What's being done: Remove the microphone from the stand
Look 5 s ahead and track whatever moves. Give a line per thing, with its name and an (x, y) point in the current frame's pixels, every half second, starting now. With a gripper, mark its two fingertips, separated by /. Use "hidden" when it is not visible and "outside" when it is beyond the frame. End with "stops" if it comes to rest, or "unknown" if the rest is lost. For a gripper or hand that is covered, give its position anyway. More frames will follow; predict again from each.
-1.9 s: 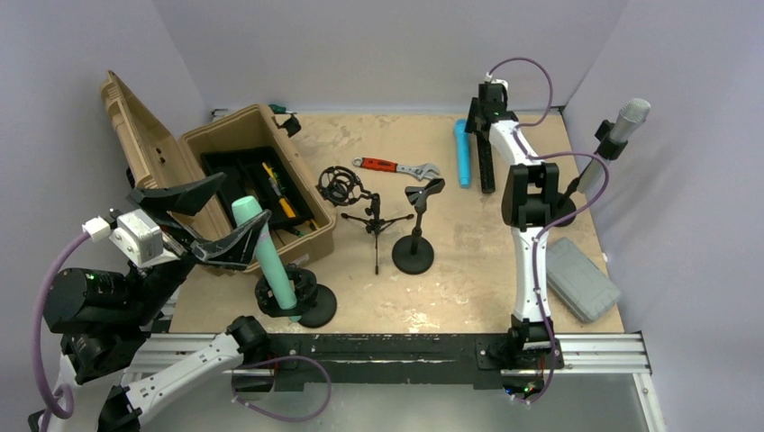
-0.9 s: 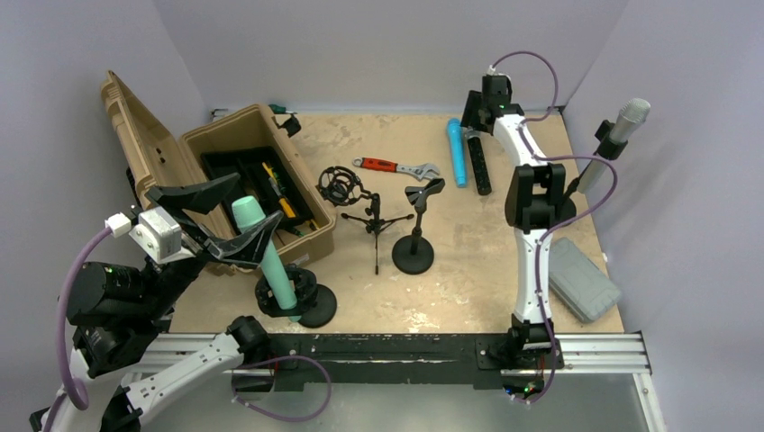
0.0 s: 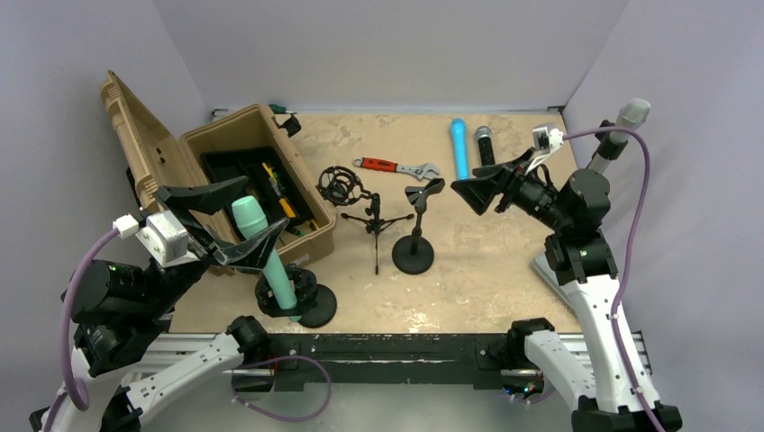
black microphone with silver grille: (487, 159) (495, 159) (502, 159) (510, 161) hidden hidden (529, 162) stops
mint green microphone: (266, 255) (266, 255) (266, 255) (266, 255) (266, 255) (266, 255) (266, 255) (265, 252) (263, 242) (324, 159) hidden
robot's left gripper: (249, 177)/(287, 216) (254, 176)/(292, 214) (255, 175)/(292, 213) (256, 175)/(294, 213) (254, 175)/(291, 212) (211, 180)/(254, 212) (210, 179)/(253, 209) (208, 179)/(250, 207) (203, 185)/(244, 214) (199, 188)/(241, 217) (218, 184)/(258, 214)
robot's right gripper: (452, 182)/(472, 170) (414, 199)/(432, 195) (416, 193)/(430, 194) (416, 220)/(430, 222) (433, 184)/(462, 182) (347, 212)/(369, 191) (274, 252)/(286, 228) (257, 264)/(264, 248) (252, 240)/(258, 230) (316, 148)/(328, 141) (467, 136)/(483, 139)

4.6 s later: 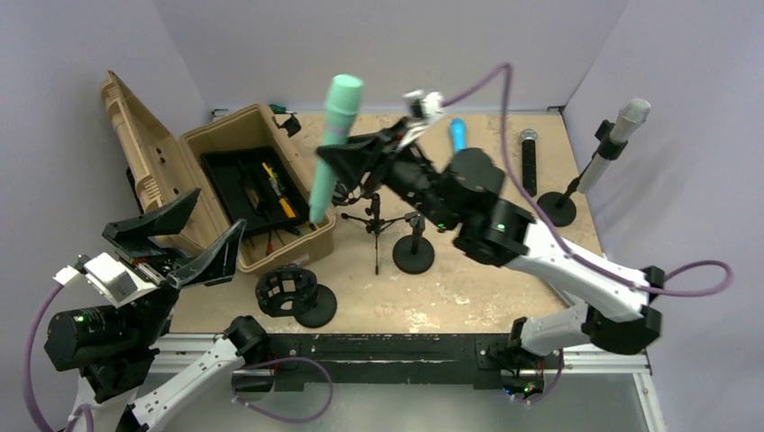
mint green microphone: (333, 147) hidden (474, 164) (481, 156) (478, 151) (480, 152) (487, 153) (494, 154) (506, 155) stops
robot's left gripper: (200, 188)/(241, 217) (219, 184)/(259, 214) (224, 183)/(264, 214) (227, 185)/(265, 216) (233, 183)/(270, 213) (239, 181)/(276, 210) (255, 175)/(291, 203) (267, 171)/(304, 199) (276, 172)/(312, 202) (272, 175)/(308, 208) (275, 177)/(309, 211)
robot's right gripper: (319, 146)/(331, 139) (468, 137)/(484, 140) (473, 154)/(484, 154) (479, 143)/(490, 141) (473, 143)/(484, 141) (469, 142)/(487, 140) (463, 136)/(486, 136) (418, 145)/(445, 137) (328, 220)/(340, 207) (298, 258)/(306, 247) (294, 268)/(300, 258)

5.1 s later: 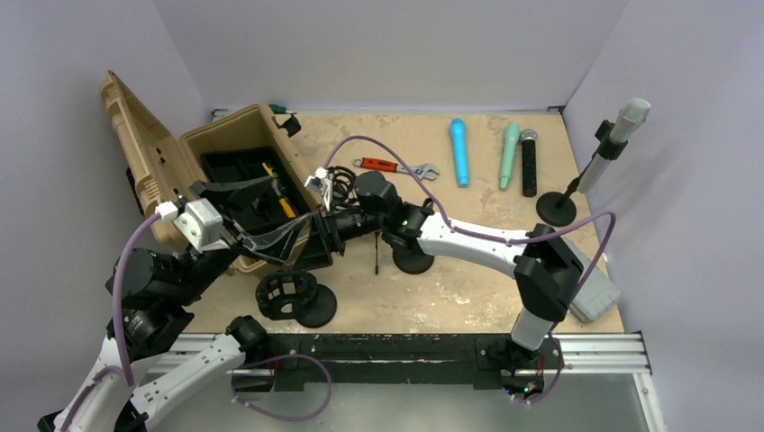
robot's left gripper: (275, 177)/(309, 211) (275, 177)/(309, 212) (277, 177)/(311, 212) (281, 177)/(314, 212) (284, 176)/(317, 211) (285, 177)/(318, 211) (285, 177)/(318, 212) (288, 179)/(319, 215) (289, 180)/(319, 217) (301, 180)/(330, 216) (306, 178)/(336, 213)
robot's right gripper: (293, 271)/(298, 260) (289, 270)/(296, 260) (291, 267)/(298, 256) (299, 276)/(308, 266) (300, 279)/(310, 269) (301, 274)/(314, 261) (334, 199)/(361, 182) (482, 145)/(525, 157) (585, 112)/(621, 140) (623, 89)/(661, 117) (616, 98)/(640, 113)

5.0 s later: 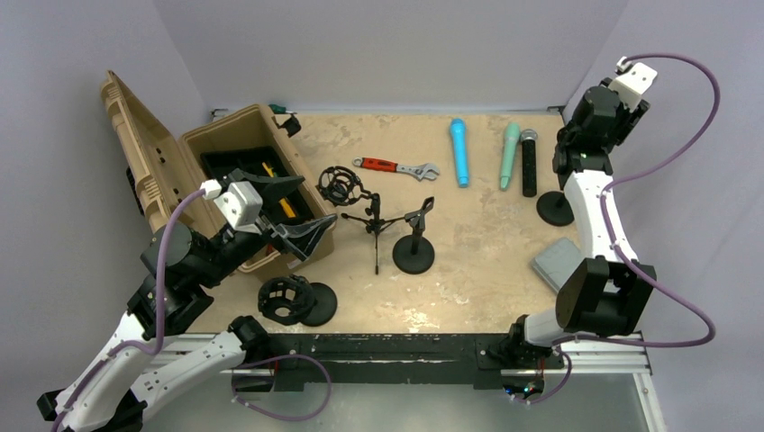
silver microphone: hidden hidden (540, 142) (513, 193) (504, 211) (504, 211) (504, 211) (505, 210) (512, 189) (575, 143) (539, 150)
black round-base stand with ring holder: (580, 175) (580, 169) (511, 162) (486, 226) (475, 241) stops
robot's left gripper: (306, 178)/(336, 213) (303, 179)/(333, 215) (305, 181)/(334, 217) (344, 189)/(366, 226) (423, 192)/(442, 223) (463, 193)/(474, 229) (484, 198)/(487, 230) (486, 209)/(487, 218) (484, 207)/(486, 223) (478, 203)/(482, 221) (456, 192)/(471, 226)
robot's right gripper: (617, 106)/(635, 117) (626, 103)/(647, 115) (545, 89)/(570, 94) (486, 161)/(507, 156) (473, 188)/(491, 177) (473, 188)/(490, 177) (472, 188)/(490, 177) (472, 187)/(489, 175) (484, 157)/(503, 145) (557, 97)/(582, 97) (548, 96)/(571, 104)

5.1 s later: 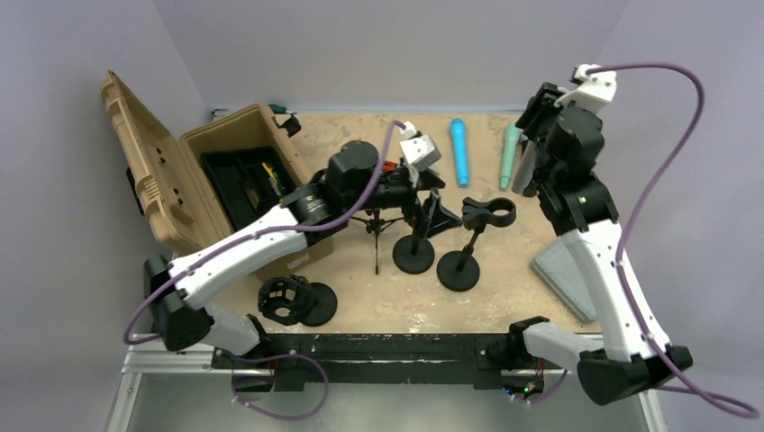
silver microphone: (534, 152) (523, 143) (495, 146) (487, 160) (483, 161) (479, 163) stops
robot's left gripper: (445, 186)/(461, 221) (319, 154)/(352, 196) (295, 175)/(331, 214) (315, 181)/(345, 221) (317, 182)/(345, 223) (321, 183)/(349, 224) (325, 185)/(352, 227) (329, 189)/(354, 232) (336, 192)/(359, 235) stops
robot's right gripper: (537, 98)/(559, 106) (515, 107)/(533, 112) (483, 122)/(498, 125) (474, 137)/(488, 139) (472, 137)/(486, 140) (464, 139)/(486, 142) (479, 115)/(506, 124) (507, 141)/(536, 149) (498, 184)/(528, 186) (482, 201)/(504, 202) (482, 203)/(498, 203)

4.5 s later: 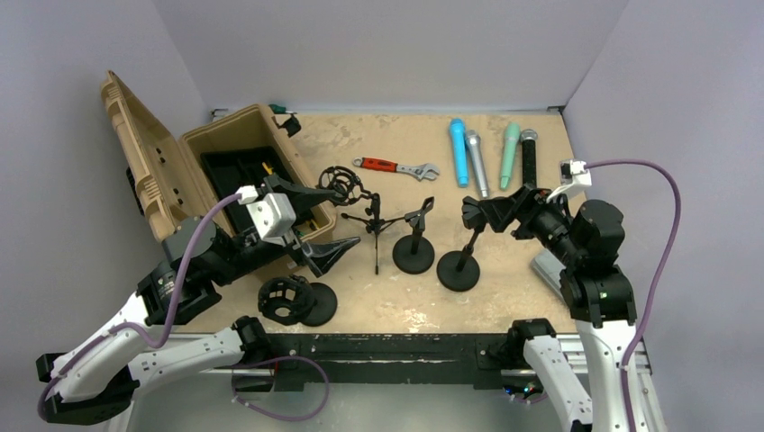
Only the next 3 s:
robot's left gripper: (337, 193)/(360, 236) (341, 194)/(364, 236) (346, 194)/(369, 235) (346, 195)/(369, 236) (344, 194)/(367, 236) (326, 189)/(353, 229) (189, 182)/(222, 223)
robot's right gripper: (482, 201)/(505, 202) (482, 203)/(499, 203) (476, 214)/(491, 216) (472, 221)/(486, 226) (479, 211)/(510, 220) (495, 159)/(529, 163) (550, 130)/(588, 133)

